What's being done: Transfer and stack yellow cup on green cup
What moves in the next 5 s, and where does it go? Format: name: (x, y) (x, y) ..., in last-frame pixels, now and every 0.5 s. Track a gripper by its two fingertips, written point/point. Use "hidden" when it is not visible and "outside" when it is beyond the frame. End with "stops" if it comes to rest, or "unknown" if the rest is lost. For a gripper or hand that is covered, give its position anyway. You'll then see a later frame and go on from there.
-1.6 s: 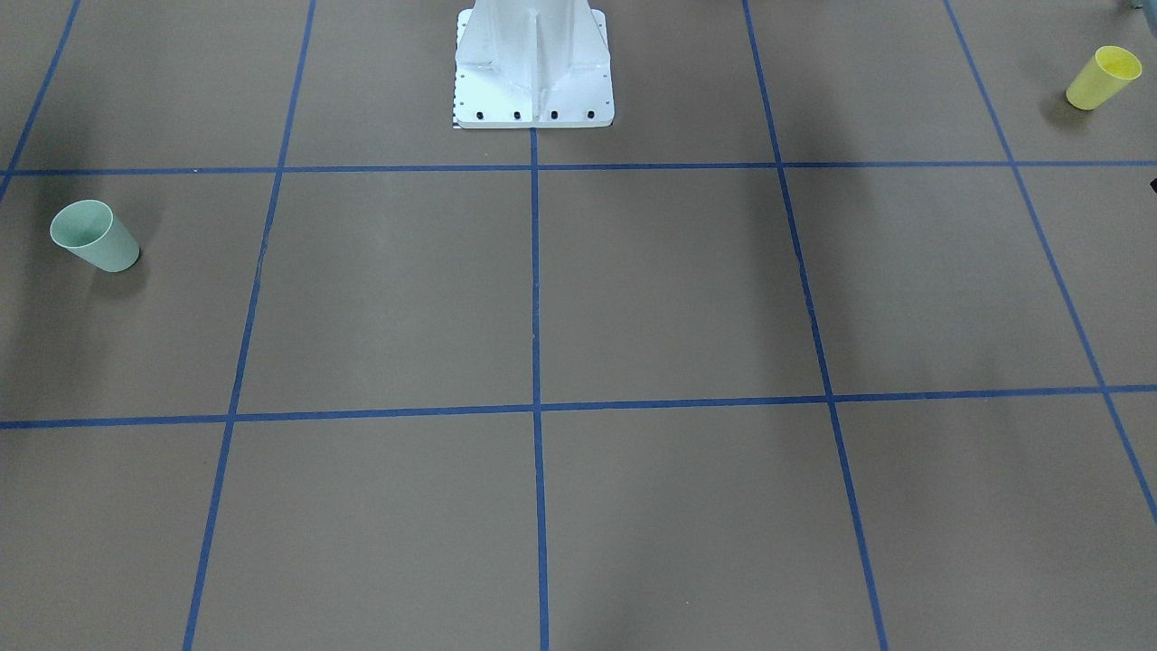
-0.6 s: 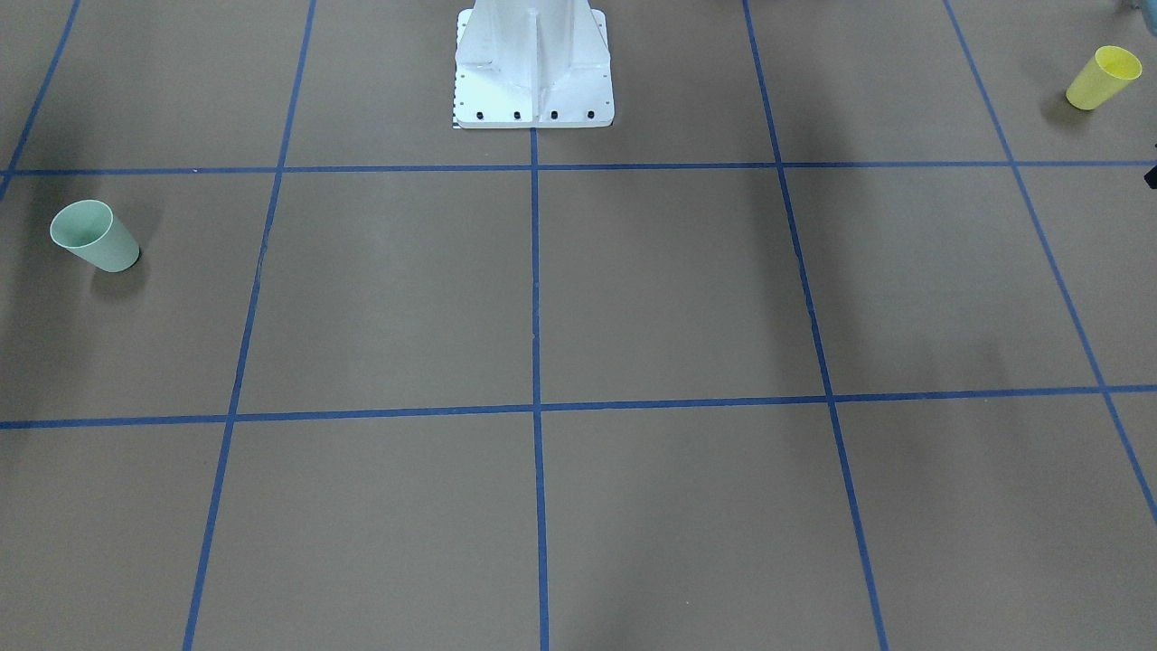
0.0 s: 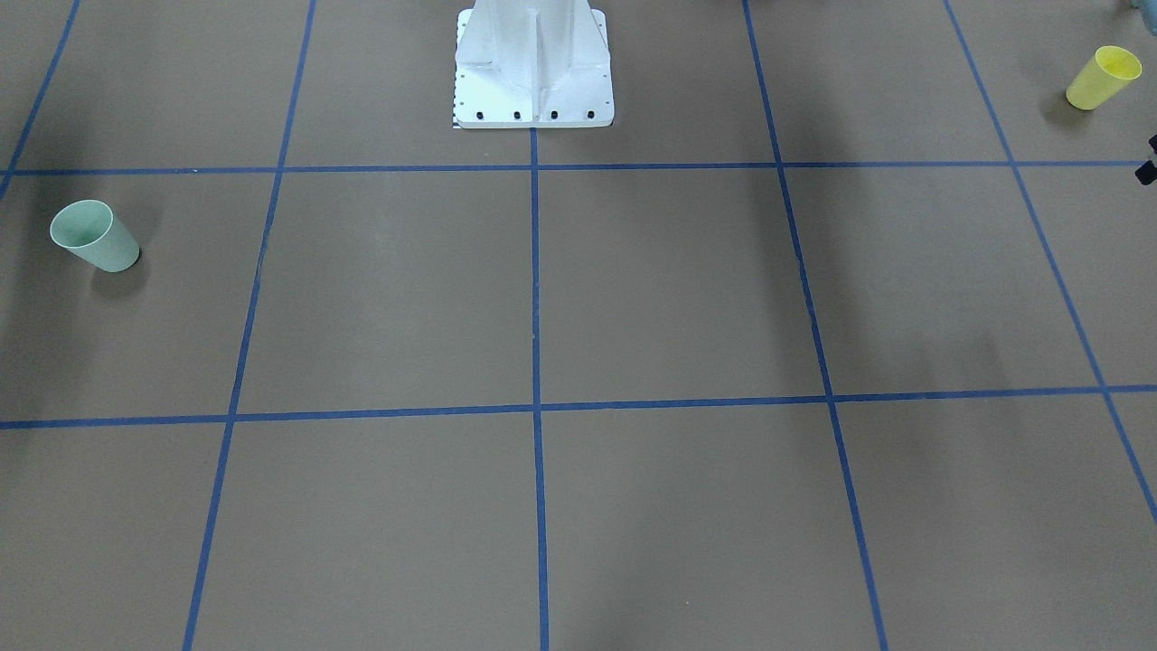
robot's left gripper: outside/(1139, 182) outside/(1132, 177) outside/(1127, 161) outside/(1127, 108) outside/(1117, 78) outside/(1127, 84) outside outside outside (1143, 174)/(1147, 221) (1127, 144)/(1142, 192)
robot's right gripper: outside outside outside outside outside outside stops

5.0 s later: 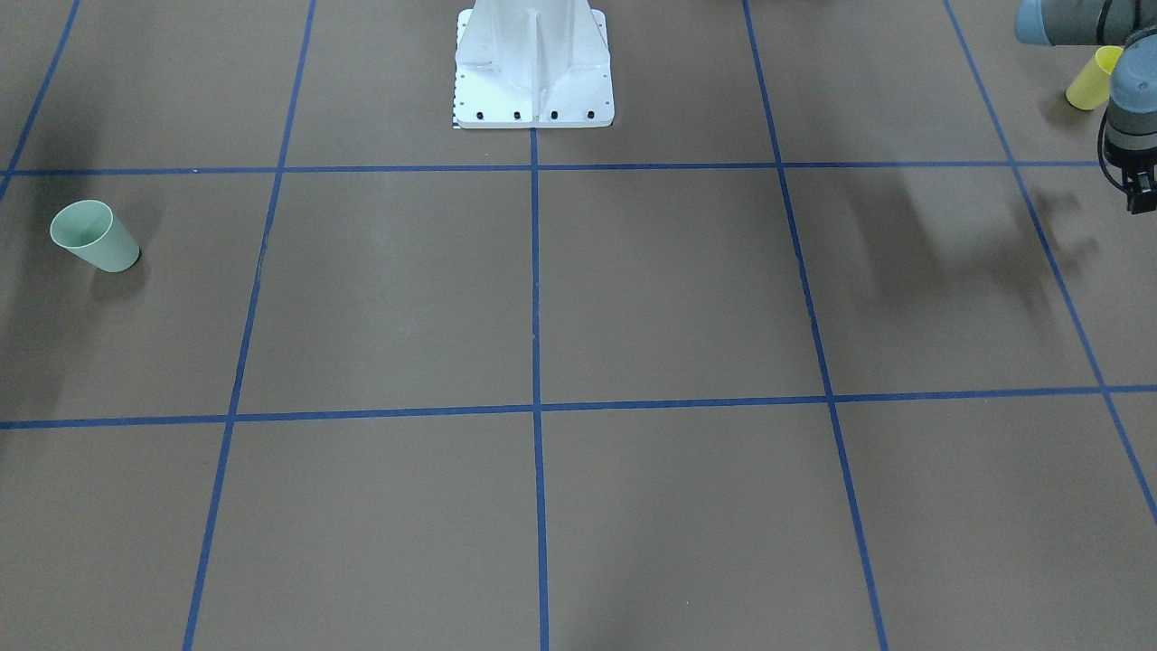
robot's left gripper: (1127, 144)/(1142, 192) (1116, 104)/(1145, 147) (1078, 87)/(1112, 125) (1080, 78)/(1113, 114) (1075, 75)/(1108, 110) (1061, 64)/(1092, 98) (1083, 52)/(1115, 87) (1086, 57)/(1111, 84) (1145, 38)/outside outside outside

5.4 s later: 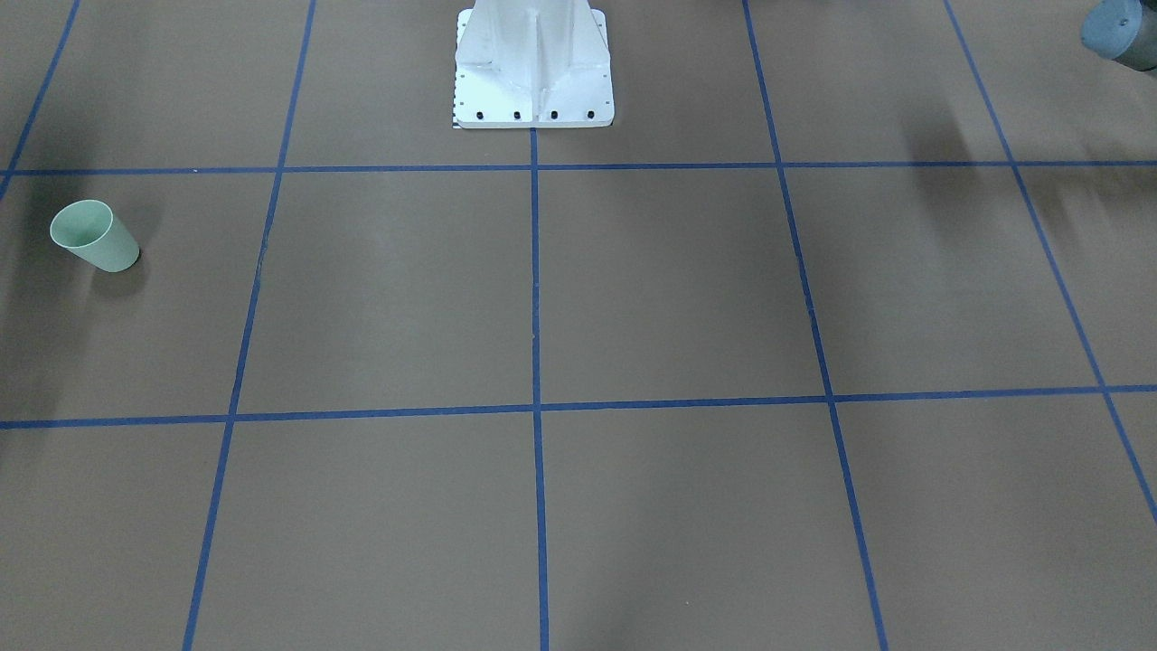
yellow cup: hidden hidden hidden hidden hidden hidden (806, 414) (615, 363) (541, 328) (493, 297) (486, 276)
robot's left gripper: outside outside outside outside outside (1095, 425)/(1057, 447) (818, 441)/(767, 437) (636, 397)/(588, 370) (537, 344)/(502, 305) (499, 326)/(469, 284) (491, 303)/(467, 261)
robot's right gripper: (7, 290)/outside (7, 297)/outside (9, 295)/outside (13, 291)/outside (14, 299)/outside (37, 305)/outside (74, 310)/(14, 339) (151, 338)/(81, 376) (246, 338)/(172, 373) (360, 291)/(289, 322) (406, 250)/(342, 282)

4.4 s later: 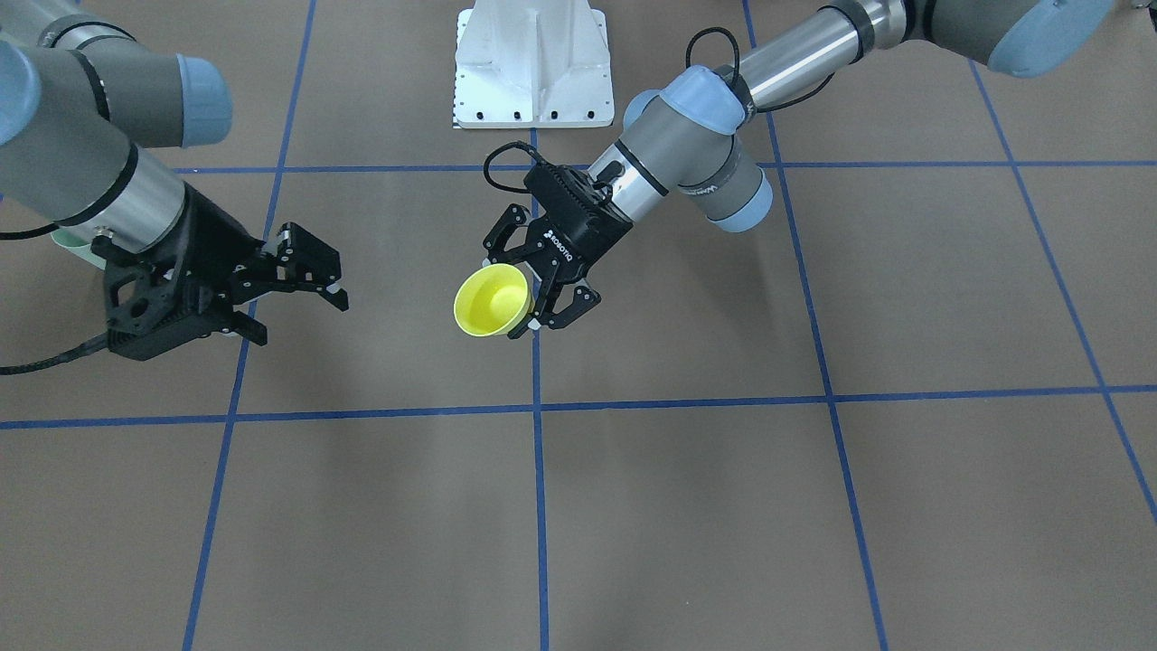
yellow cup: (494, 300) (487, 279) (480, 258) (472, 239) (464, 231) (456, 224) (450, 221) (449, 221) (444, 223) (420, 227) (289, 232)
robot's left gripper: (505, 330)/(474, 289) (490, 306)/(466, 264) (487, 282)/(466, 241) (475, 267)/(457, 226) (468, 259)/(450, 218) (464, 258)/(445, 217) (455, 254)/(436, 213) (454, 254)/(435, 213) (452, 251)/(430, 206) (457, 253)/(430, 197) (466, 260)/(435, 205)
robot's right gripper: (344, 298)/(273, 329) (404, 255)/(338, 287) (423, 231)/(360, 264) (447, 222)/(386, 255) (459, 218)/(401, 249) (453, 226)/(407, 250) (454, 228)/(424, 243) (450, 230)/(428, 241) (435, 236)/(427, 240) (409, 237)/(406, 238) (318, 242)/(316, 242)

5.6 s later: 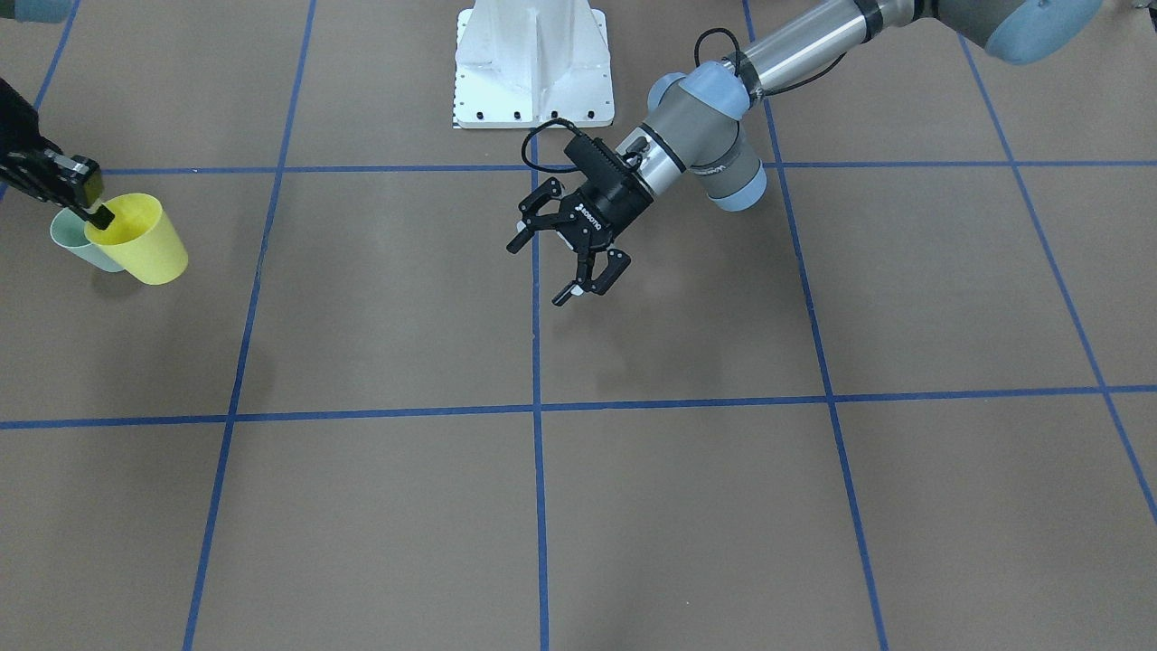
yellow cup: (139, 239) (79, 217) (58, 205) (55, 201) (55, 200) (53, 205) (51, 210) (70, 219) (81, 224) stops
robot's left gripper: (550, 300)/(509, 250) (589, 326)/(540, 282) (596, 333)/(545, 290) (595, 333)/(544, 289) (593, 332)/(542, 289) (594, 333)/(543, 290) (594, 333)/(543, 291) (592, 333)/(541, 290) (595, 335)/(543, 293) (684, 410)/(622, 379) (920, 480)/(848, 467)
robot's right gripper: (130, 222)/(128, 222) (70, 192)/(68, 191) (68, 189)/(66, 188) (85, 185)/(83, 185) (68, 189)/(66, 188) (66, 198)/(64, 197) (67, 201)/(65, 201) (69, 201)/(66, 201) (82, 201)/(43, 190) (18, 217)/outside outside

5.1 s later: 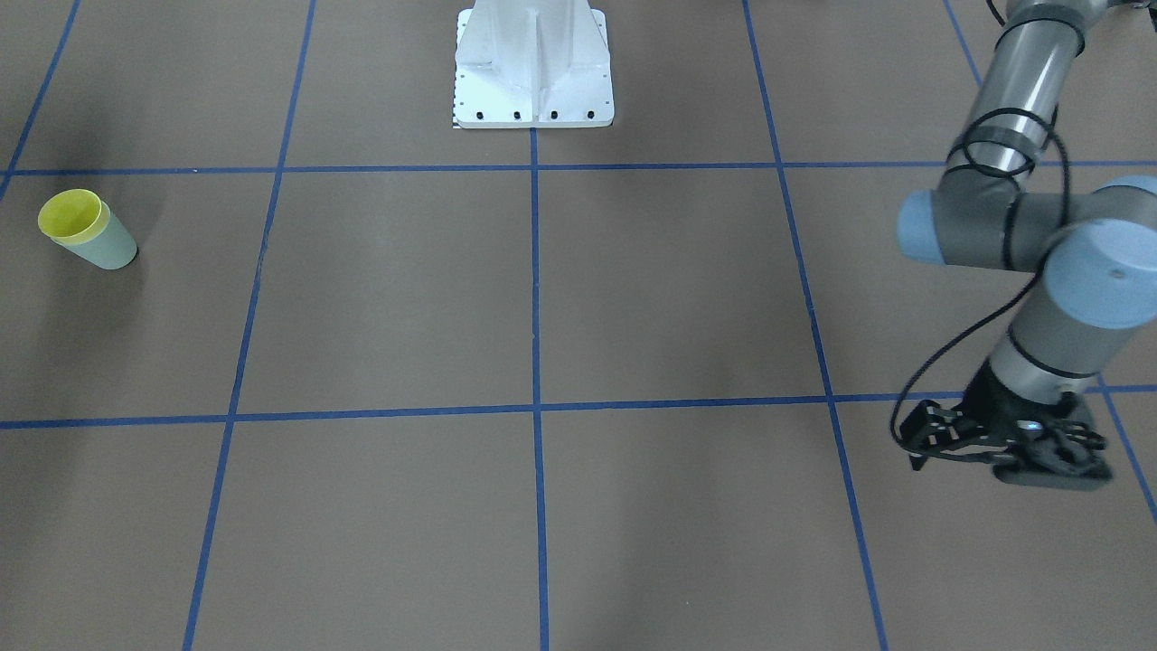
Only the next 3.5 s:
robot's left gripper: (990, 474)/(913, 464) outside/(1131, 395) outside outside outside stops

